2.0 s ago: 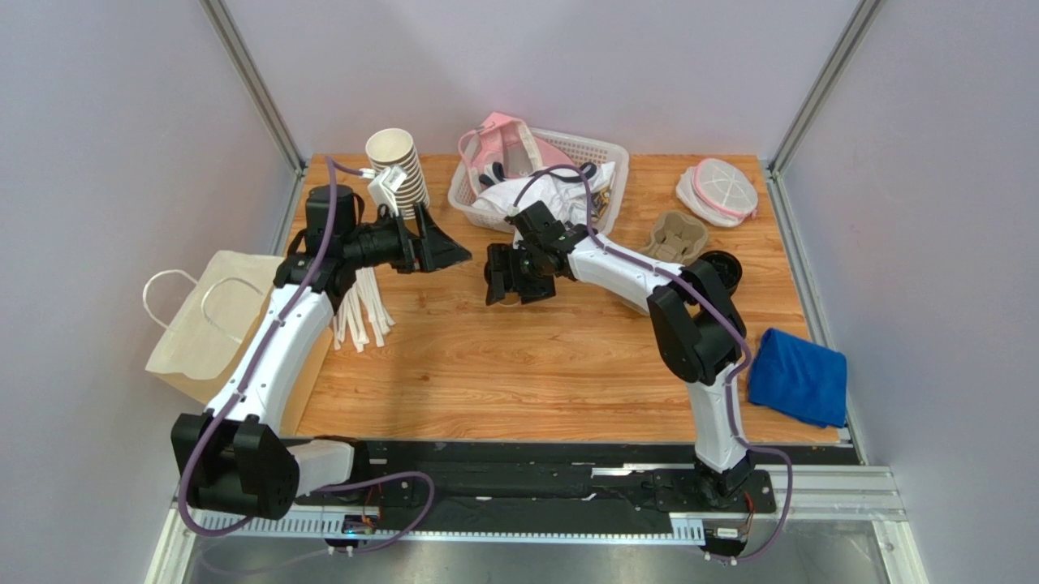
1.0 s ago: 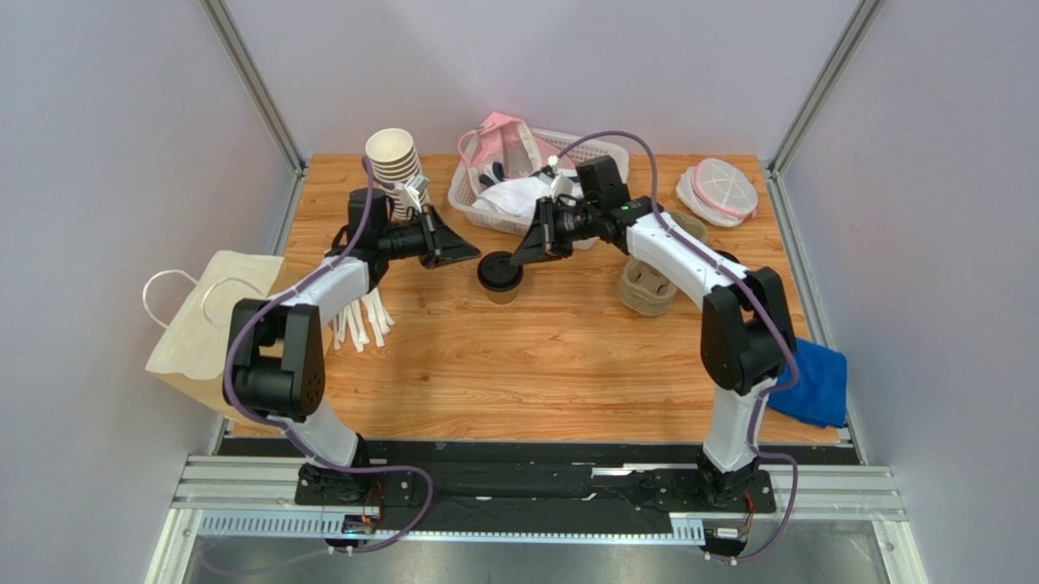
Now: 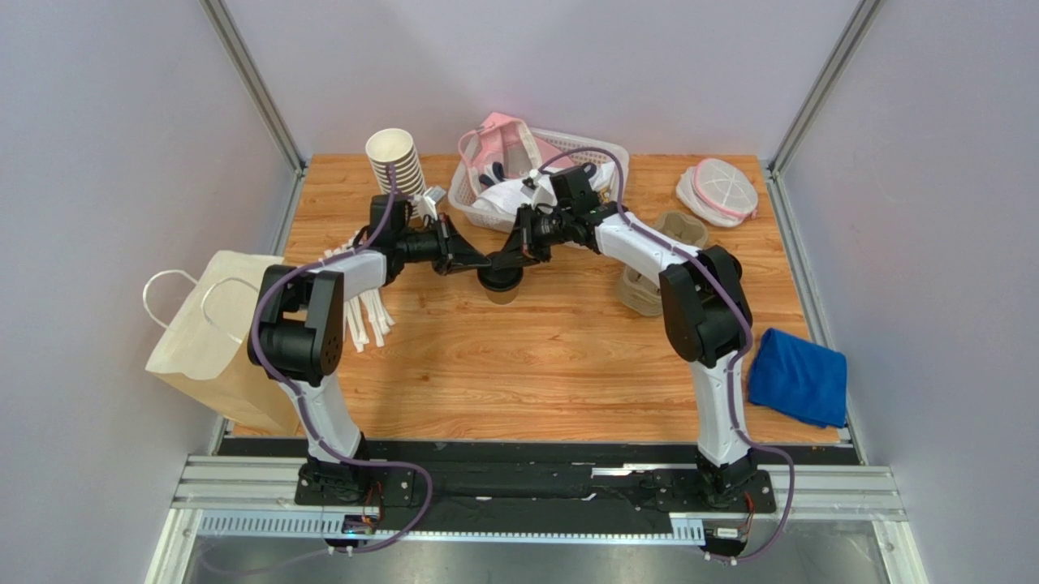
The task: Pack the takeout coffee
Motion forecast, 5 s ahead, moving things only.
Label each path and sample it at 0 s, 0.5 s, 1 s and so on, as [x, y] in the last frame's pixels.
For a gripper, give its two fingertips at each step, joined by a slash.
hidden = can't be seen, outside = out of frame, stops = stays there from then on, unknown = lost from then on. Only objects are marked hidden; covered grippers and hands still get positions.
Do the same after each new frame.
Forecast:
cardboard cup carrier: [662, 260] [662, 260] [662, 260] [662, 260] [662, 260] [662, 260] [662, 259] [661, 254] [657, 236] [622, 226] [532, 259]
robot's left gripper: [491, 263]/[491, 263] [473, 204]/[487, 212] [424, 257]/[451, 287] [422, 267]/[451, 294] [428, 264]/[457, 286] [430, 259]/[459, 280] [431, 257]/[460, 277] [431, 258]/[461, 277] [432, 257]/[461, 276] [432, 257]/[461, 276] [406, 231]/[436, 242]
robot's right gripper: [495, 264]/[495, 264] [503, 218]/[522, 216] [670, 247]/[709, 240] [694, 262]/[708, 265] [686, 251]/[700, 255] [676, 256]/[688, 260] [678, 261]/[682, 262] [681, 256]/[682, 257] [680, 240]/[681, 240] [639, 230]/[640, 230] [557, 261]/[558, 261]

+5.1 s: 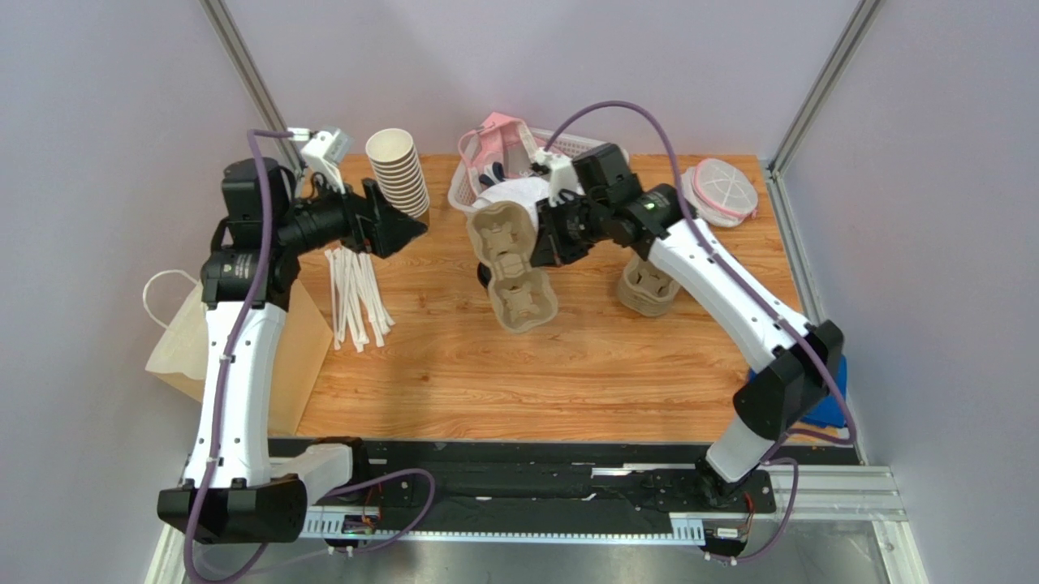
brown paper bag: [237, 339] [237, 339] [237, 339] [237, 339] [237, 339] [237, 339] [237, 339] [246, 327] [283, 275] [357, 217] [497, 283]
cardboard cup carrier: [511, 266] [420, 287] [418, 293] [425, 300] stops
robot's left gripper: [392, 213]/[424, 225] [363, 195]/[399, 206] [360, 209]/[398, 220] [356, 223]/[396, 233] [293, 247]/[347, 260] [227, 275]/[293, 287] [216, 275]/[276, 286] [239, 294]/[243, 295] [161, 133]/[161, 133] [337, 133]/[337, 133] [482, 204]/[482, 204]
robot's right gripper: [533, 262]/[533, 262] [441, 279]/[441, 279] [435, 286]/[436, 286] [424, 291]/[445, 285] [435, 213]/[481, 188] [529, 209]/[575, 186] [531, 211]/[576, 188] [538, 206]/[583, 185] [574, 183]/[620, 170] [643, 156]/[688, 154] [673, 156]/[717, 156]

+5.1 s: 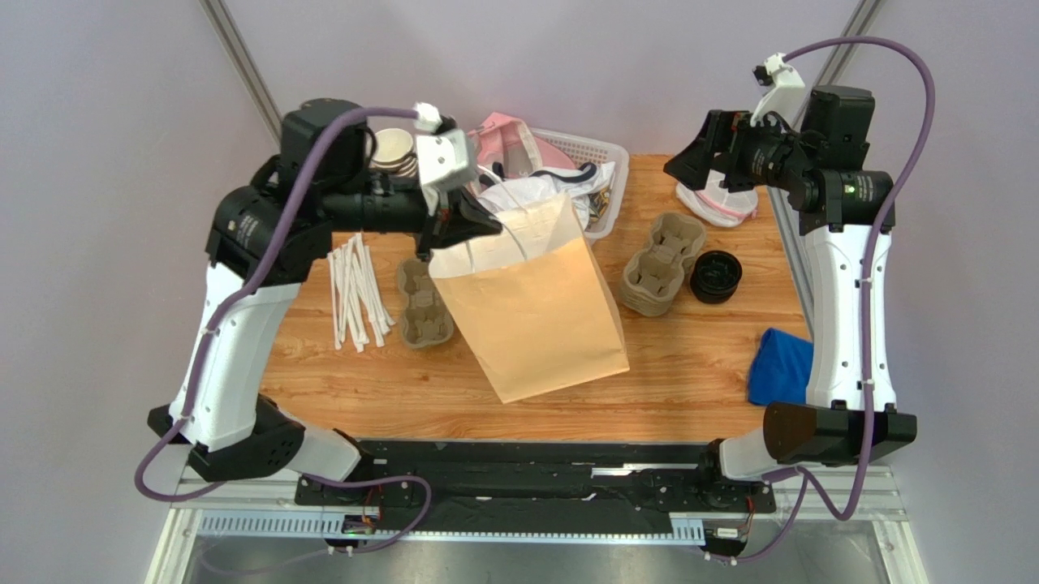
brown paper bag: [529, 298] [531, 372] [526, 373] [529, 363] [529, 362] [526, 359] [528, 369] [536, 371] [544, 368] stops
robot's left gripper: [504, 230]/[504, 230] [501, 363]/[501, 363] [504, 344]/[504, 344] [510, 334]/[510, 334] [509, 337]/[509, 337] [490, 383]/[490, 383] [493, 408]/[493, 408] [487, 405]/[487, 405] [490, 370]/[481, 404] [475, 316]/[474, 370] [390, 244]/[420, 295]
robot's right gripper: [669, 165]/[713, 162] [619, 234]/[652, 211] [610, 261]/[633, 224] [570, 292]/[584, 254] [537, 282]/[543, 270] [536, 272]/[537, 271] [539, 283]/[539, 282] [544, 306]/[544, 305] [551, 305]/[566, 278] [550, 269]/[567, 213] [505, 290]/[494, 233]

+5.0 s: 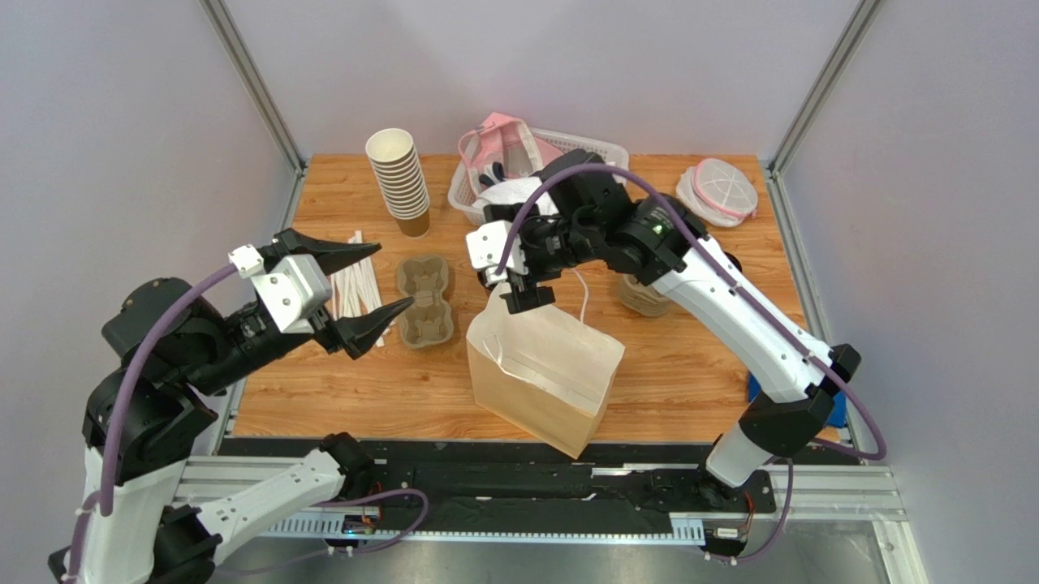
brown paper bag: [544, 368] [544, 368] [537, 360] [537, 344] [528, 344] [525, 347] [522, 348] [520, 343] [518, 339] [517, 339] [532, 342]
cardboard cup carrier: [425, 300] [425, 300] [425, 300] [425, 300] [425, 300] [425, 300] [425, 300] [425, 300] [427, 297] [434, 286] [428, 238]
robot's left gripper: [387, 246]/[417, 295] [384, 282]/[413, 316] [392, 278]/[423, 298] [377, 244]/[411, 259] [386, 240]/[407, 264] [402, 249]/[412, 270] [414, 243]/[422, 262] [416, 252]/[421, 264] [418, 258]/[422, 270] [422, 263]/[422, 263] [392, 205]/[392, 205]
robot's right gripper: [504, 293]/[491, 237] [496, 313]/[482, 287] [502, 285]/[502, 285] [542, 267]/[543, 266] [556, 271]/[556, 271] [551, 275]/[552, 274] [552, 274]/[552, 274] [553, 273]/[553, 273] [556, 271]/[556, 270] [557, 272]/[557, 271] [577, 280]/[577, 280]

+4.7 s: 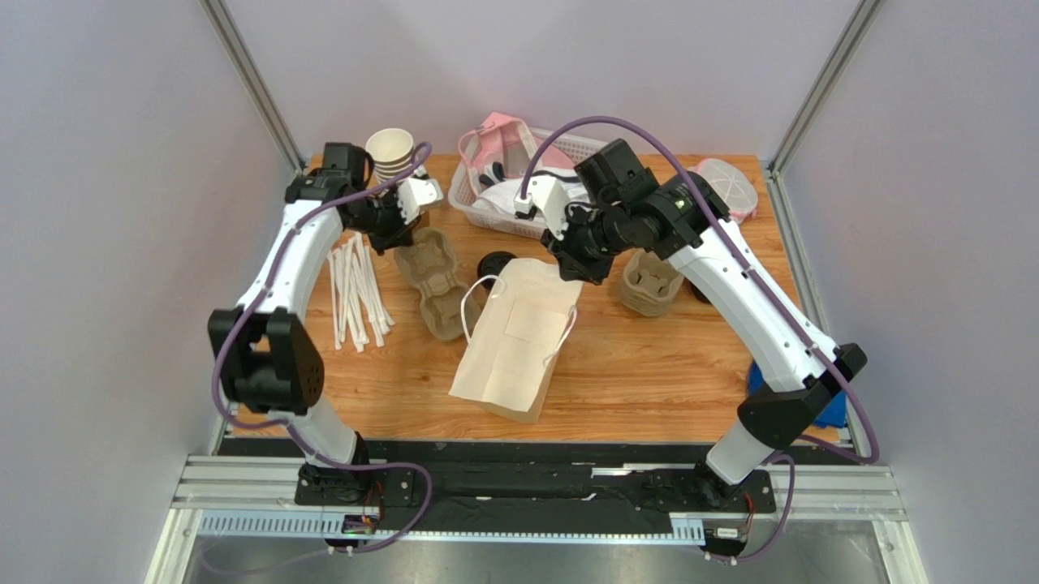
brown paper bag: [516, 339] [540, 344] [539, 342] [533, 344] [530, 341] [529, 339] [528, 342] [518, 374] [518, 382] [515, 391] [512, 398]
cardboard cup carrier: [437, 282] [424, 213] [446, 240] [470, 273] [492, 290] [509, 299] [522, 322] [529, 349] [524, 373] [520, 387] [517, 395]
robot's left gripper: [415, 244]/[415, 244] [377, 177]/[377, 177] [368, 188]/[368, 188] [416, 227]/[416, 227] [452, 247]/[452, 247] [493, 266]/[493, 266] [509, 295]/[509, 295] [516, 326]/[516, 326] [517, 355]/[517, 355] stops
robot's right gripper: [565, 276]/[565, 275] [578, 279]/[578, 279] [580, 280]/[580, 279] [573, 277]/[573, 277] [570, 274]/[570, 273] [572, 270]/[572, 270] [569, 273]/[569, 272] [565, 304]/[565, 304] [564, 312]/[564, 311] [560, 321]/[560, 320] [561, 327]/[561, 327]

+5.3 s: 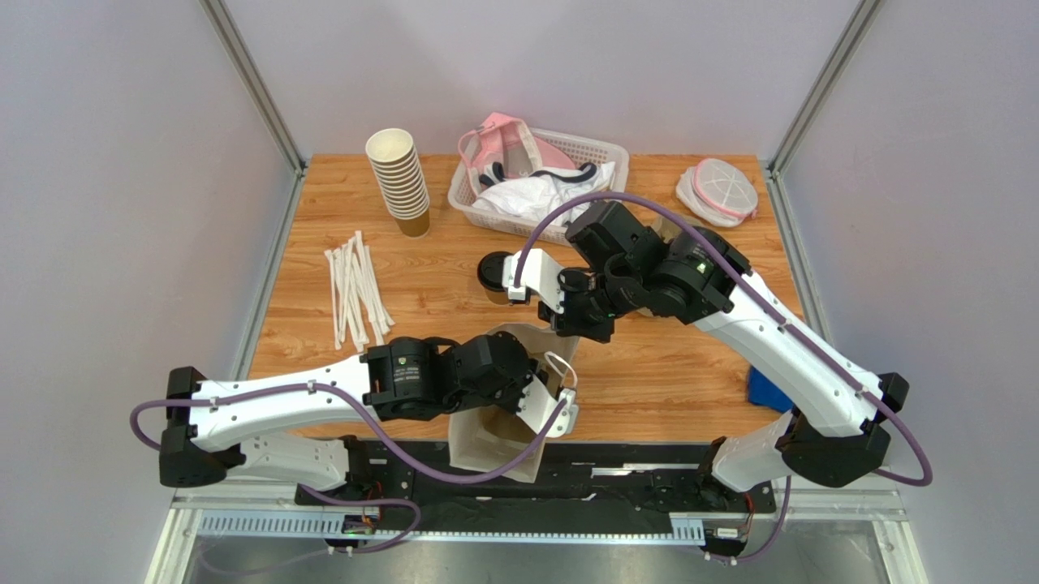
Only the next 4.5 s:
robot's left gripper: [523, 358]/[523, 358] [529, 348]/[527, 356] [527, 351]/[525, 361] [537, 347]/[533, 363] [537, 347]/[533, 362] [538, 337]/[531, 362] [538, 337]/[531, 362] [537, 346]/[537, 346] [528, 350]/[528, 350] [522, 358]/[522, 358]

